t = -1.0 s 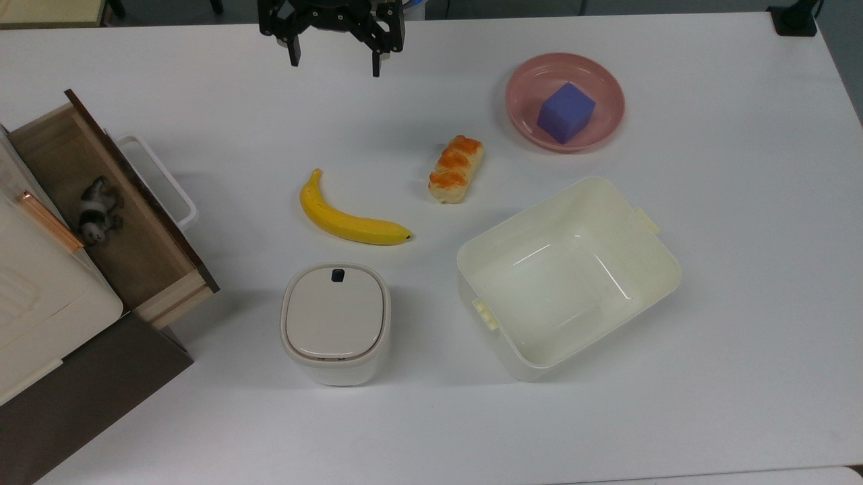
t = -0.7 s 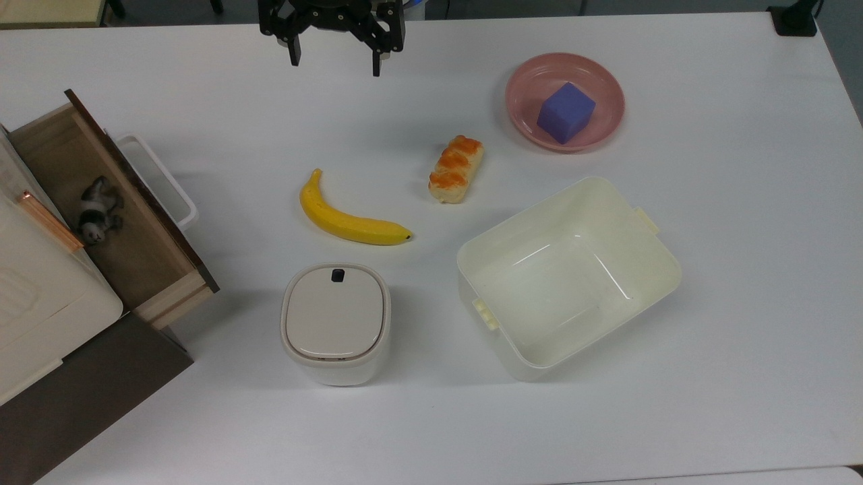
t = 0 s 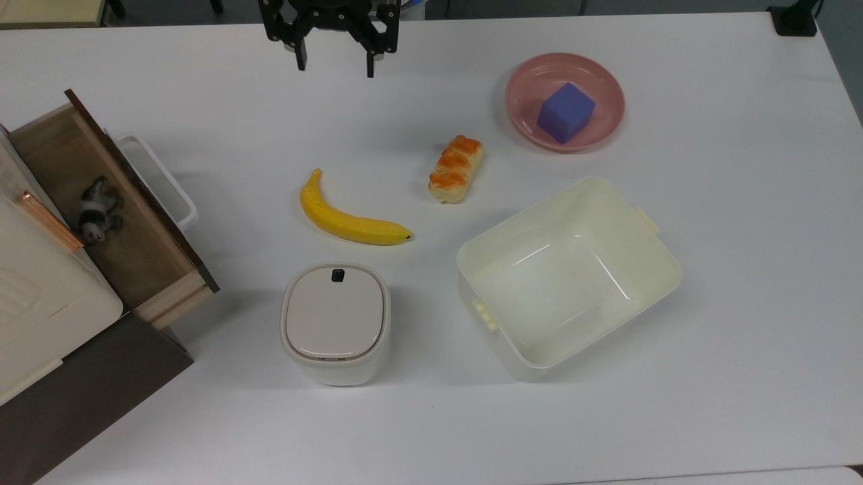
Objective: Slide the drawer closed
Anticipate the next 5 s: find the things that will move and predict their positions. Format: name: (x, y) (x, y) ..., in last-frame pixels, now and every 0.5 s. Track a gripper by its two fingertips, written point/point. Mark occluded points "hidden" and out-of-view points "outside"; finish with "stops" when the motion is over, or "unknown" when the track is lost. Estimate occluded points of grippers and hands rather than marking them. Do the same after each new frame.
wooden drawer with white handle: (108, 216) (108, 216) (108, 216) (108, 216) (108, 216) (108, 216) (108, 216) (100, 221) (82, 234) (59, 248) (48, 256)
gripper: (307, 64)/(369, 70) (339, 68)/(340, 68) (338, 68)/(339, 68) (302, 104)/(302, 104) (248, 149)/(248, 149) (222, 165)/(223, 165) (203, 178)/(203, 178) (190, 194)/(190, 195) (163, 202)/(163, 203) (135, 216)/(135, 216) (119, 226)/(119, 226)

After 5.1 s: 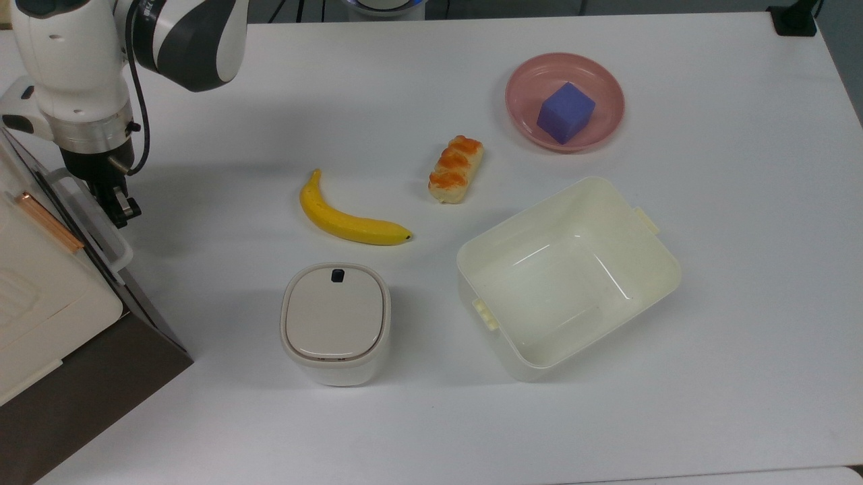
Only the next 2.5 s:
gripper: (119, 226)/(119, 226) (120, 226)/(121, 226) (194, 207)/(195, 207) (287, 156)/(288, 157) (334, 115)/(335, 115) (321, 80)/(338, 81)

